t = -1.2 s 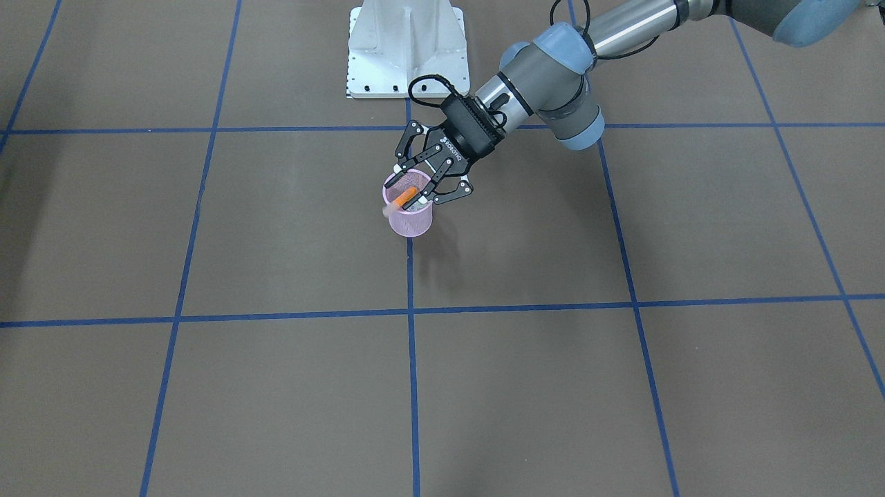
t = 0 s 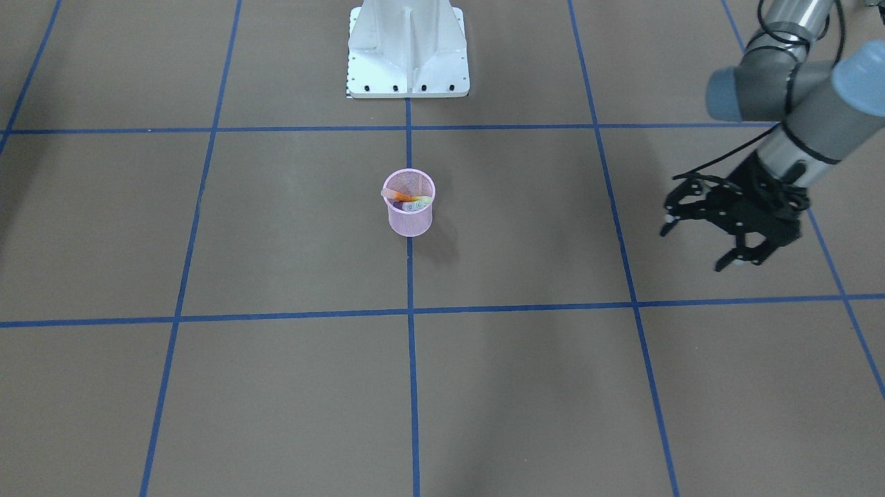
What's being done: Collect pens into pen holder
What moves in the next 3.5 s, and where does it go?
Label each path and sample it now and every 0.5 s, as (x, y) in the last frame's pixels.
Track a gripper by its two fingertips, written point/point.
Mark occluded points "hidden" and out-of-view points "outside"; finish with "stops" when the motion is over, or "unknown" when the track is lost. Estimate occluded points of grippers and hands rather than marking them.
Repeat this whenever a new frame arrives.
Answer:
robot's left gripper: (706, 267)/(657, 235) outside/(853, 218) outside outside outside stops

